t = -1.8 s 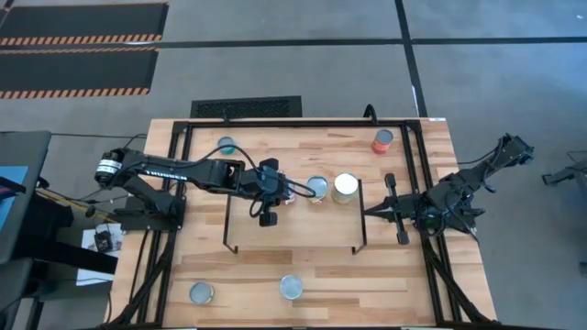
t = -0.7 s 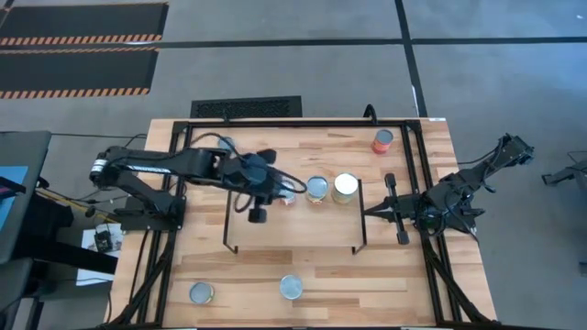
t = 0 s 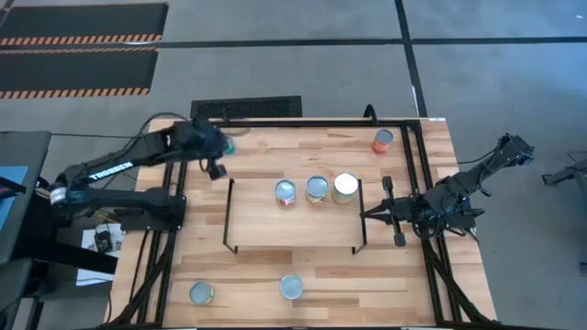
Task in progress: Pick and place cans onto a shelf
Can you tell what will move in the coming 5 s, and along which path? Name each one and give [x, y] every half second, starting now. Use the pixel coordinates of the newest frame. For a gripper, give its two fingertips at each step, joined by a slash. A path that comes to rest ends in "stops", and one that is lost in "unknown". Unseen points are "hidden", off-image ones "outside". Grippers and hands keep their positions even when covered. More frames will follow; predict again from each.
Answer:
teal can: [227, 146] [227, 146] [227, 146] [227, 146] [227, 146] [227, 145] hidden [222, 148] [248, 184] [258, 196] [260, 196]
robot's left gripper: [228, 147]/[228, 147] [223, 141]/[223, 141] [223, 148]/[223, 148] [223, 147]/[224, 150] [225, 147]/[227, 154] [225, 149]/[226, 155] [219, 142]/[219, 142] [222, 155]/[222, 155] [246, 199]/[245, 199] [255, 203]/[255, 203] [257, 200]/[255, 203]
robot's right gripper: [361, 216]/[361, 216] [361, 216]/[361, 216] [361, 216]/[361, 216] [361, 216]/[361, 216] [361, 216]/[361, 216] [361, 216]/[361, 216] [360, 213]/[360, 213] [357, 203]/[357, 203] stops

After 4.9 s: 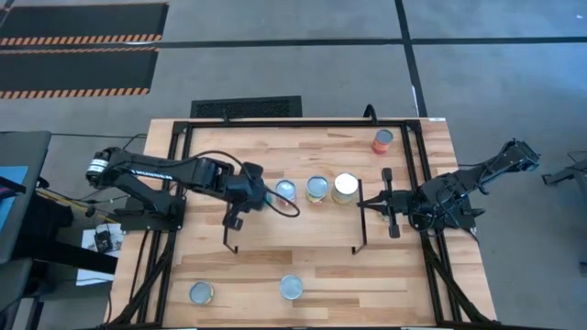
red can: [382, 141] [382, 141] [382, 141] [382, 141] [382, 141] [382, 141] [382, 141] [382, 141] hidden [354, 132] [324, 191]
robot's left gripper: [257, 200]/[257, 203] [255, 200]/[254, 203] [253, 199]/[252, 203] [234, 206]/[234, 206] [217, 194]/[217, 194] [216, 190]/[216, 191] [216, 190]/[216, 191] [216, 191]/[216, 191] [218, 185]/[218, 185] stops
robot's right gripper: [357, 205]/[357, 205] [357, 205]/[357, 205] [360, 203]/[360, 202] [364, 183]/[364, 183] [379, 146]/[380, 146] [378, 140]/[381, 139] [372, 135]/[381, 132] [375, 136]/[377, 135] [379, 121]/[379, 121] [361, 133]/[361, 132] [327, 204]/[327, 203]

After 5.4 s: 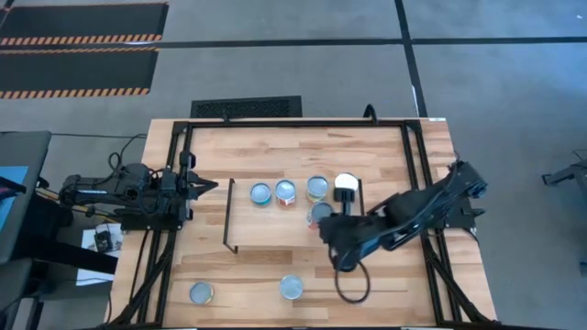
robot's left gripper: [218, 184]/[218, 185] [218, 185]/[218, 185] [218, 185]/[218, 185] [218, 185]/[218, 185] [218, 185]/[218, 185] [218, 187]/[218, 187] [221, 196]/[220, 197] [227, 198]/[227, 198] stops
robot's right gripper: [318, 227]/[318, 226] [310, 226]/[310, 225] [309, 223]/[310, 222] [308, 223]/[309, 219] [309, 219]/[310, 213] [323, 227]/[324, 222] [343, 258]/[343, 258] [371, 261]/[371, 260] [379, 229]/[384, 221] [382, 216]/[389, 208] [383, 213]/[387, 208]

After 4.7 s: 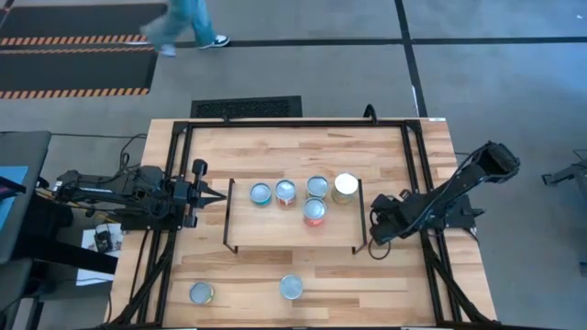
short yellow-orange can: hidden hidden [395, 276] [368, 295] [304, 274] [274, 242] [260, 222] [260, 220] [260, 216] stops
robot's right gripper: [381, 215]/[387, 208] [384, 213]/[384, 212] [388, 256]/[389, 255] [380, 316]/[380, 316] [309, 293]/[309, 293] [265, 248]/[265, 247] [261, 232]/[261, 231] [260, 232]/[260, 230] [260, 227]/[260, 222] [256, 228]/[255, 219] [285, 256]/[284, 252]

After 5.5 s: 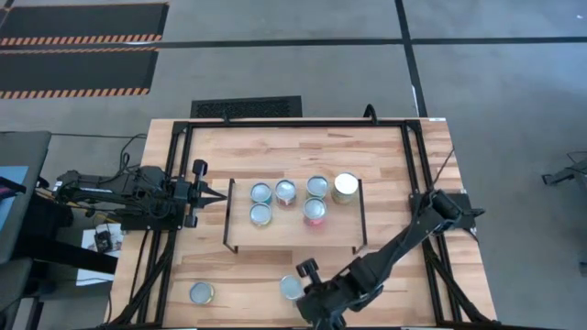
silver-topped pale can: [291, 287] [291, 287] [290, 286] [291, 284] [305, 281] [329, 278] [343, 280] stops
robot's right gripper: [302, 302]/[301, 301] [301, 303]/[297, 294] [300, 300]/[296, 292] [299, 299]/[296, 293] [307, 293]/[307, 292] [333, 290]/[333, 290] [346, 295]/[346, 295] [344, 292]/[344, 292] [342, 289]/[342, 284] [349, 287]/[349, 278] [354, 292]/[354, 291]

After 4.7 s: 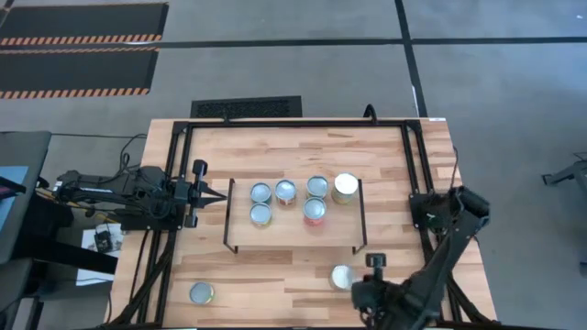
silver-topped pale can: [341, 277] [341, 277] [341, 277] [341, 277] [340, 267] [339, 255] [338, 243] [335, 232] [346, 222] [347, 216] [346, 214]
robot's right gripper: [356, 283]/[356, 280] [355, 293]/[355, 292] [347, 304]/[346, 294] [341, 299]/[342, 288] [342, 288]/[342, 285] [341, 289]/[341, 289] [334, 261]/[334, 261] [331, 239]/[331, 239] [344, 231]/[344, 231] [343, 223]/[343, 223] [341, 218]/[342, 216]

